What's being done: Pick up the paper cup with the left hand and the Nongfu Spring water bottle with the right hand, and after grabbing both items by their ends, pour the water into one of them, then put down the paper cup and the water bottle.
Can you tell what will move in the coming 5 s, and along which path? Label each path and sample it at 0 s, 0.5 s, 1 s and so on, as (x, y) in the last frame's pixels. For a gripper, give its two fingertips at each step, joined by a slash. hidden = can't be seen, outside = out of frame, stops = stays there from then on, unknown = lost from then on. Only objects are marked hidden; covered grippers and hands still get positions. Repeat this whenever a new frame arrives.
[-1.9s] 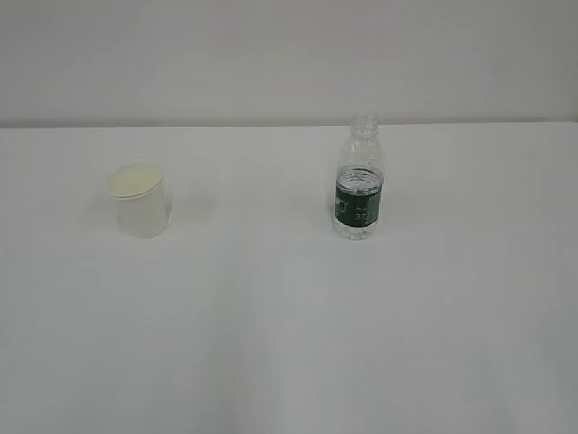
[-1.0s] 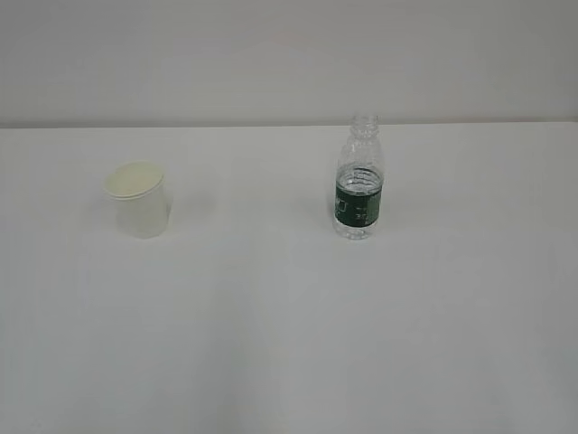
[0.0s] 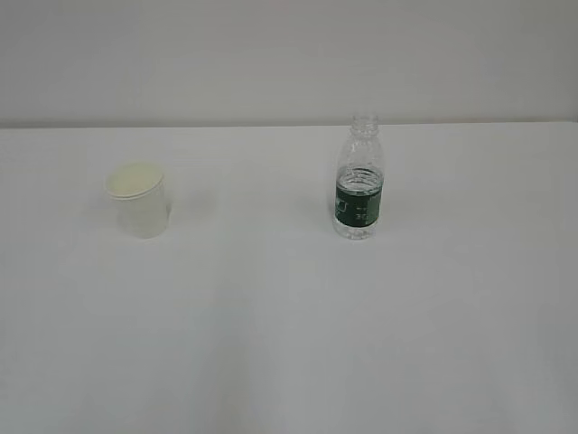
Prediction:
robot's left gripper: outside outside outside outside outside outside outside/(33, 83) (50, 114)/(97, 117) (46, 173)/(93, 178) (73, 214)/(116, 221) (75, 215)/(117, 223)
robot's right gripper: outside outside outside outside outside outside (522, 59)/(576, 58) (480, 132)/(527, 129) (459, 195)/(505, 188) (438, 223)/(483, 218) (397, 228)/(436, 215)

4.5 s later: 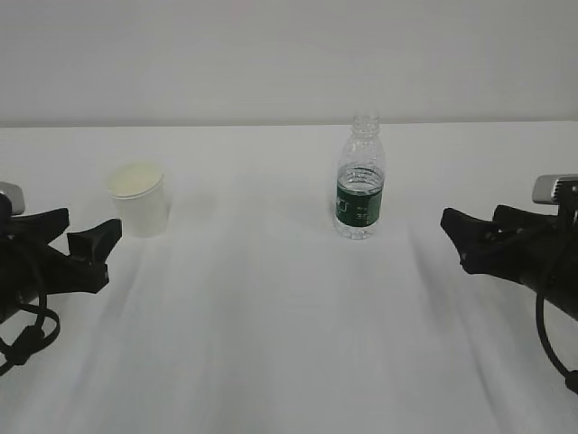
robot's left gripper: (73, 213)/(115, 221) (75, 215)/(117, 223) (75, 215)/(118, 223) (75, 215)/(118, 223) (75, 215)/(118, 223) (75, 215)/(118, 223) (76, 217)/(118, 225) (79, 228)/(121, 236) stops
robot's right gripper: (440, 223)/(484, 218) (398, 230)/(438, 217) (377, 218)/(413, 202) (362, 217)/(394, 198) (336, 214)/(366, 192) (334, 210)/(365, 190) (330, 211)/(360, 192) (329, 205)/(359, 186) stops

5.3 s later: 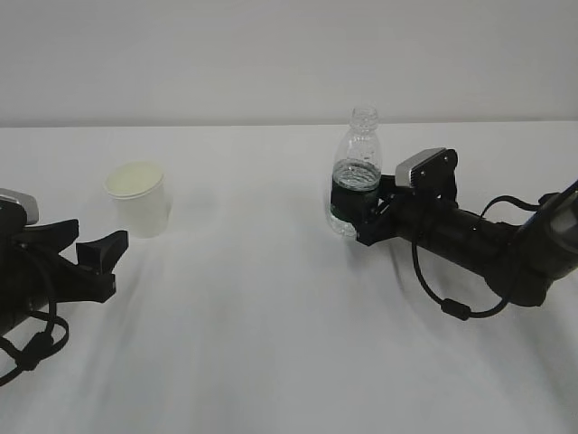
clear water bottle with green label: (356, 176) (356, 176) (356, 176) (358, 174) (372, 168) (395, 161) (408, 167) (419, 160) (421, 162) stops
robot's left gripper: (82, 225)/(122, 233) (82, 225)/(122, 233) (82, 225)/(122, 233) (82, 225)/(122, 233) (90, 219)/(130, 226) (98, 223)/(137, 231) (94, 213)/(144, 223) (111, 224)/(159, 233) (120, 221)/(167, 228) (124, 216)/(171, 221) (115, 211)/(161, 214)
robot's right gripper: (332, 202)/(355, 187) (332, 202)/(355, 187) (333, 202)/(355, 188) (335, 201)/(356, 187) (346, 195)/(369, 180) (367, 188)/(394, 172) (377, 200)/(404, 184) (387, 189)/(416, 172) (388, 194)/(417, 177) stops

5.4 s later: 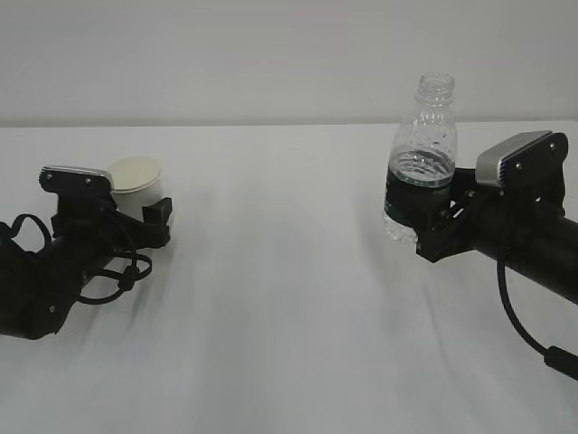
white paper cup: (138, 193) (139, 193) (138, 192) (137, 192) (135, 191) (136, 191) (145, 197) (163, 212) (207, 237) (256, 247) (299, 248)
clear water bottle with green label: (422, 164) (422, 164) (422, 164) (422, 164) (422, 164) (422, 164) (423, 162) (426, 160) (429, 158) (441, 151) (468, 165)
robot's left gripper: (122, 198)/(167, 202) (129, 198)/(173, 202) (132, 190)/(175, 194) (125, 191)/(166, 194) (128, 191)/(163, 193) (129, 191)/(161, 193) (135, 198)/(167, 202) (168, 206)/(196, 216) (223, 232)/(247, 249) (271, 236)/(292, 257) (326, 232)/(345, 258)
robot's right gripper: (388, 194)/(417, 177) (388, 194)/(417, 177) (388, 194)/(417, 177) (388, 194)/(417, 177) (388, 194)/(417, 177) (388, 194)/(417, 177) (389, 193)/(418, 176) (392, 190)/(422, 174) (393, 194)/(423, 178) (406, 179)/(438, 162) (430, 208)/(465, 193)

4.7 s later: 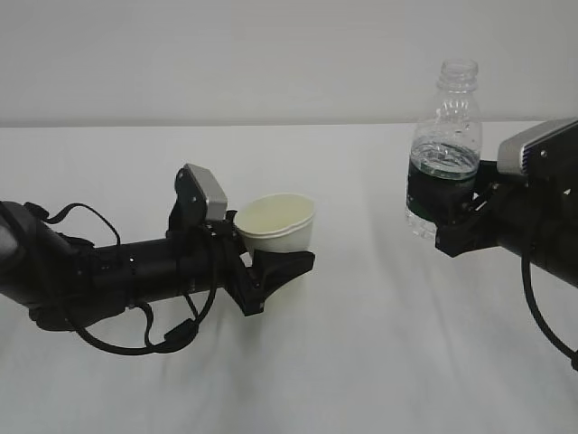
white paper cup: (277, 241) (311, 252) (329, 262) (343, 262) (361, 256) (371, 257) (382, 256) (393, 259) (400, 269) stops
clear water bottle with green label: (444, 156) (481, 170) (506, 178) (513, 183) (513, 189) (516, 192) (517, 194) (517, 192) (522, 189) (524, 194) (524, 197)
robot's left gripper: (293, 230)/(312, 253) (339, 239)/(358, 267) (345, 259)/(363, 287) (359, 251)/(376, 281) (380, 248)/(393, 280) (399, 250)/(413, 283) (400, 247)/(413, 279) (417, 261)/(432, 296) (417, 263)/(432, 297) (417, 263)/(432, 297) (415, 268)/(430, 301)
robot's right gripper: (410, 186)/(442, 170) (438, 211)/(473, 196) (468, 205)/(507, 190) (472, 217)/(512, 201) (475, 226)/(514, 207) (478, 228)/(516, 204) (491, 226)/(529, 197) (500, 222)/(535, 187) (511, 216)/(541, 177) (518, 217)/(544, 175) (522, 217)/(544, 174)

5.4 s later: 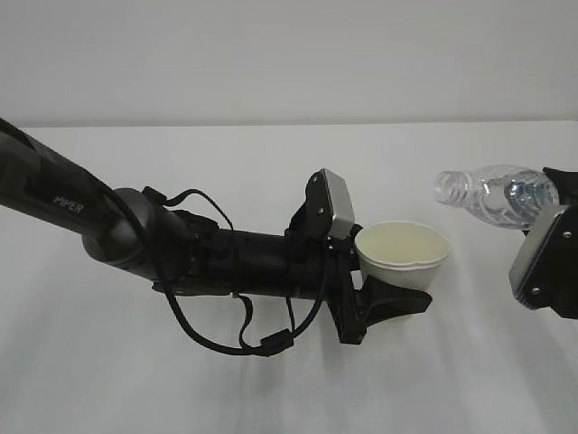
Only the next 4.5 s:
white paper cup: (400, 269) (405, 275) (410, 282) (414, 279) stops
robot's left gripper: (417, 262)/(432, 295) (417, 262)/(432, 294) (430, 273)/(446, 307) stops

